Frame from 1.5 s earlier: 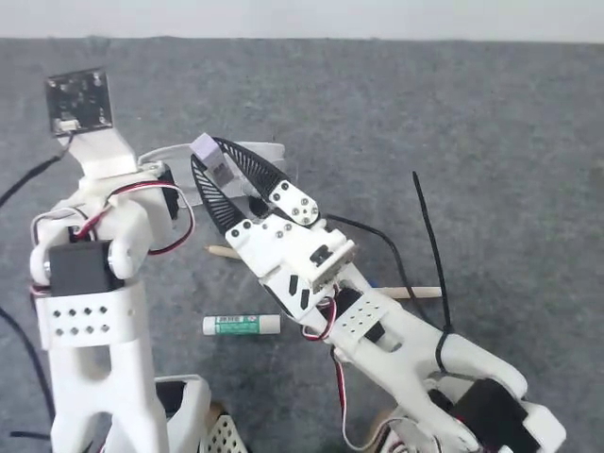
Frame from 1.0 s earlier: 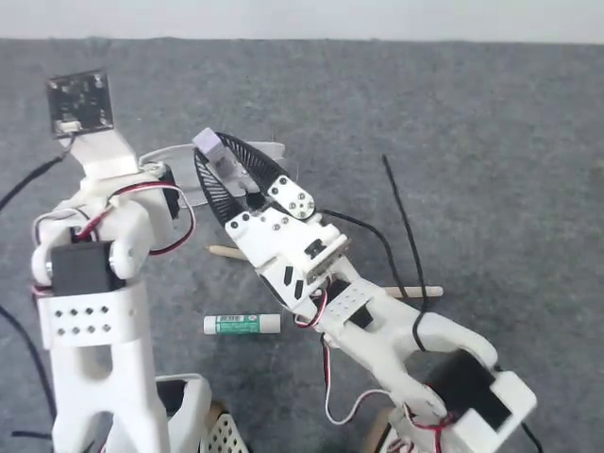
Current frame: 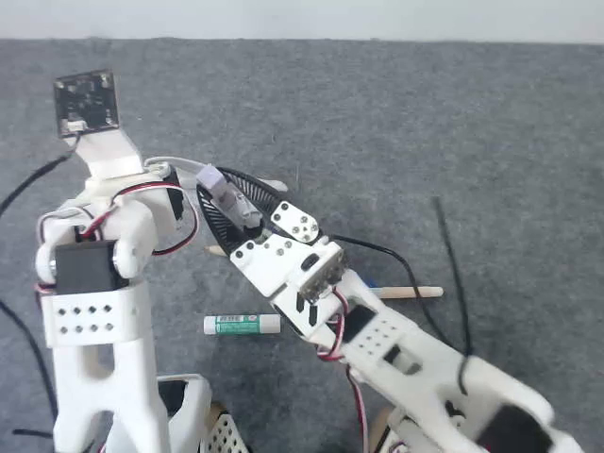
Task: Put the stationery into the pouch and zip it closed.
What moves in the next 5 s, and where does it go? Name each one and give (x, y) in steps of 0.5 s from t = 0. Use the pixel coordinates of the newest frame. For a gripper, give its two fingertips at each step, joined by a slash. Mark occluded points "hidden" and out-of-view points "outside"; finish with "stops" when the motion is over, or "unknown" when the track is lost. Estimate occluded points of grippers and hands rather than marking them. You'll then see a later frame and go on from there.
translucent white zipper pouch: (212, 185) (212, 181) (211, 177) (212, 176) (206, 173) (182, 168) (153, 169) (142, 170) stops
lavender eraser: (217, 187) (224, 186) (231, 186) (228, 183) (225, 181) hidden hidden hidden hidden hidden hidden
left gripper: (139, 178)/(144, 177) (137, 178)/(142, 177) (134, 178)/(140, 177) (136, 177)/(141, 176) (129, 177)/(135, 176) (103, 179)/(109, 177) (77, 184)/(82, 182) (69, 186)/(75, 183) stops
right gripper: (198, 184)/(217, 168) (204, 182)/(222, 167) (210, 181)/(227, 165) (208, 182)/(231, 159) (218, 194)/(246, 165) (252, 212)/(280, 186) (266, 223)/(295, 200) (278, 243)/(305, 221) (289, 253)/(311, 233) (294, 253)/(309, 237) (299, 248)/(311, 234)

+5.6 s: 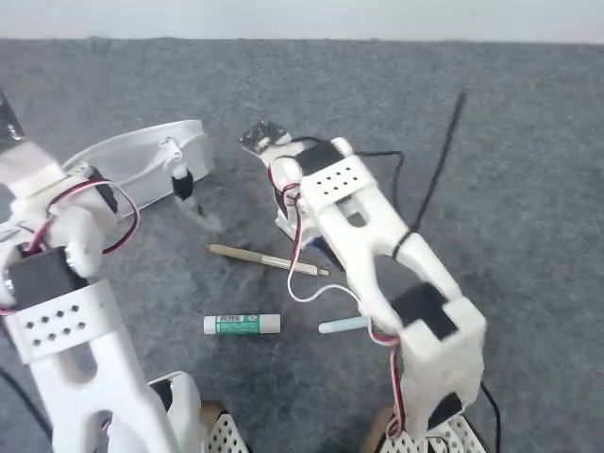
translucent white zipper pouch: (141, 169) (141, 169) (164, 165) (187, 159) (192, 158) (192, 159) (191, 160) (189, 161) (183, 162) (176, 162) (168, 163)
blue marker pen: (327, 250) (335, 243) (307, 245) (296, 228) (272, 196) (245, 161) (220, 132) (201, 135) (177, 167) hidden hidden
left gripper: (68, 185)/(74, 182) (68, 185)/(74, 182) (94, 174)/(100, 172) (119, 171)/(124, 169) (124, 170)/(130, 168) (124, 171)/(130, 169) (125, 171)/(130, 169) (122, 171)/(128, 169) (113, 173)/(118, 171) (105, 174)/(110, 172) (96, 176)/(102, 174)
right gripper: (304, 242)/(315, 229) (307, 232)/(320, 220) (284, 241)/(302, 224) (275, 213)/(296, 199) (253, 179)/(278, 166) (229, 143)/(257, 130) (206, 113)/(235, 101) (194, 109)/(220, 95) (201, 119)/(236, 95) (215, 135)/(252, 110) (242, 171)/(280, 148)

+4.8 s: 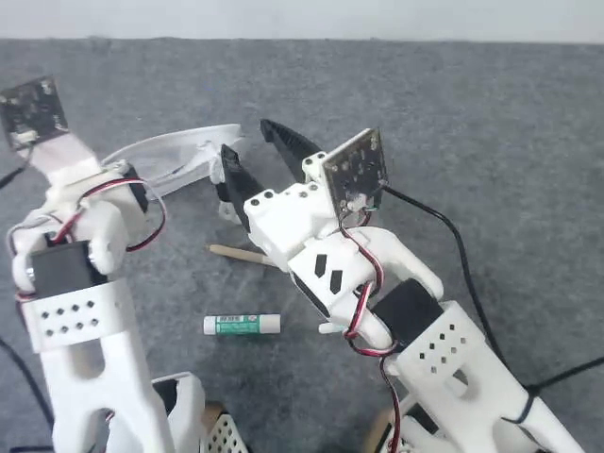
pastel pink and blue pen: (382, 318) (382, 318) (382, 318) (382, 318) (382, 318) hidden hidden hidden hidden hidden (275, 192)
right gripper: (223, 144)/(261, 120) (271, 210)/(309, 191) (310, 279)/(339, 255) (323, 323)/(349, 296) (331, 339)/(351, 313) (337, 335)/(349, 316) (337, 317)/(346, 302) (332, 292)/(343, 278) (327, 266)/(341, 253) (298, 209)/(316, 197) (265, 170)/(287, 156)

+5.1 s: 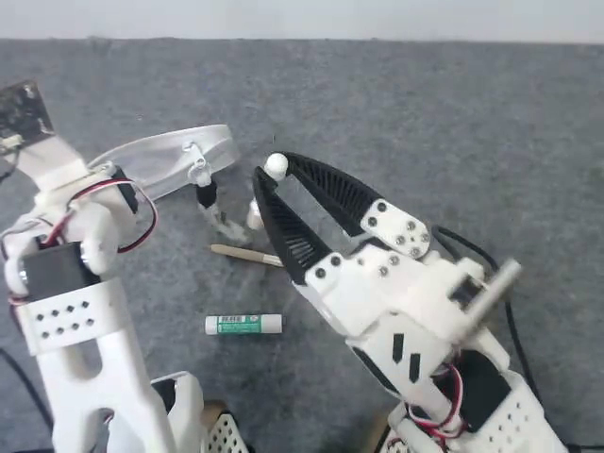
translucent white zipper pouch: (164, 163) (164, 163) (164, 163) (164, 165) (164, 167) (165, 169) (165, 170) (164, 166) (162, 166) (145, 172) (128, 177)
pastel pink and blue pen: (265, 192) (242, 166) (199, 145) (190, 150) (182, 155) (171, 167) (160, 181) (157, 180) (155, 180) (139, 187) (125, 193)
left gripper: (90, 178)/(95, 176) (90, 178)/(95, 176) (90, 178)/(95, 176) (90, 179)/(96, 177) (90, 179)/(96, 177) (91, 179)/(96, 177) (91, 179)/(96, 177) (91, 179)/(96, 177) (89, 179)/(94, 177) (69, 190)/(75, 187) (53, 199)/(59, 196)
right gripper: (258, 168)/(280, 153) (245, 155)/(264, 138) (193, 127)/(212, 112) (183, 132)/(201, 118) (172, 137)/(190, 124) (162, 154)/(178, 142) (160, 179)/(179, 159) (163, 182)/(184, 158) (200, 176)/(223, 154) (227, 240)/(248, 215) (238, 300)/(257, 274)

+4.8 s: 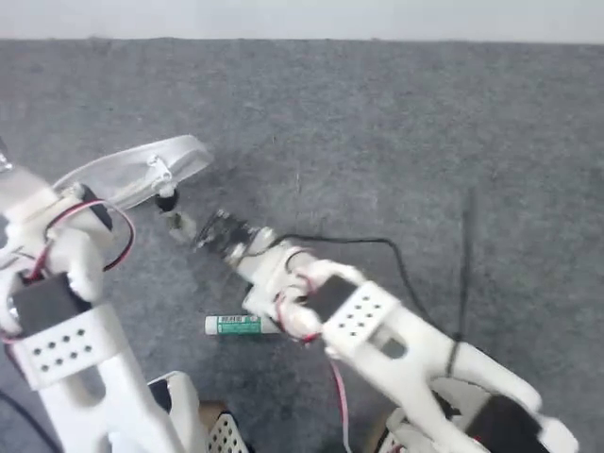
translucent white zipper pouch: (134, 176) (119, 179) (113, 180) (113, 180) (113, 180) (116, 179) (136, 174) (178, 170) (198, 173) stops
pastel pink and blue pen: (130, 192) (117, 195) (113, 196) (113, 196) (113, 196) (116, 195) (135, 189) (174, 181) (192, 179) stops
green and white glue stick: (243, 325) (238, 326) (224, 344) (233, 342) (243, 341) (256, 331) (270, 290) (254, 248) (255, 215) (240, 192) (224, 177)
left gripper: (58, 196)/(63, 193) (46, 202)/(52, 199) (42, 202)/(48, 199) (42, 202)/(48, 199) (42, 202)/(48, 199) (45, 200)/(51, 197) (67, 191)/(72, 188) (109, 183)/(115, 181) (129, 182)/(135, 181) stops
right gripper: (243, 277)/(263, 252) (232, 333)/(247, 306) (222, 352)/(233, 328) (226, 349)/(237, 327) (231, 346)/(241, 326) (239, 335)/(250, 316) (254, 291)/(269, 275) (237, 250)/(256, 233) (235, 210)/(259, 191) (221, 187)/(255, 167) (205, 174)/(241, 154)

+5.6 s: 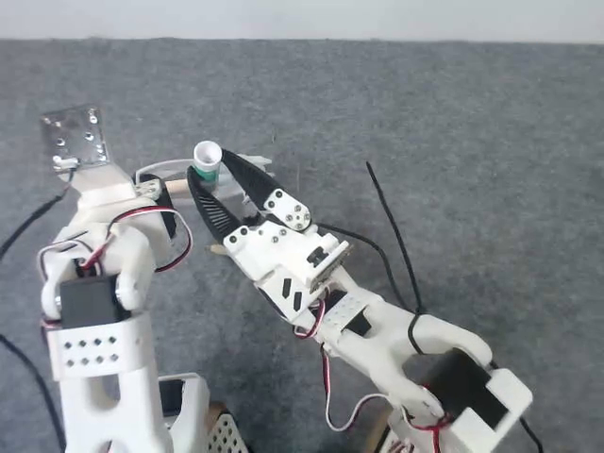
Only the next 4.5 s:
translucent white zipper pouch: (200, 179) (197, 185) (196, 189) (196, 188) (196, 186) (196, 185) (194, 183) (189, 181) (184, 178) (171, 179)
pastel pink and blue pen: (194, 184) (192, 188) (191, 193) (191, 196) (190, 194) (189, 190) (187, 187) (182, 186) (176, 185) (161, 185)
green and white glue stick: (207, 168) (206, 182) (211, 201) (219, 216) (216, 216) (205, 205) (196, 193) (189, 187) (180, 187) (172, 186)
left gripper: (131, 184)/(137, 183) (128, 185)/(134, 184) (126, 186)/(132, 185) (126, 187)/(132, 186) (126, 187)/(131, 186) (125, 186)/(130, 185) (122, 186)/(128, 186) (117, 187)/(122, 186) (115, 187)/(120, 185) (102, 190)/(107, 188)
right gripper: (190, 167)/(221, 149) (189, 181)/(218, 163) (193, 203)/(215, 184) (202, 220)/(219, 200) (203, 221)/(220, 202) (193, 212)/(213, 188) (193, 209)/(219, 178) (199, 206)/(214, 189) (194, 192)/(201, 186) (229, 181)/(235, 175)

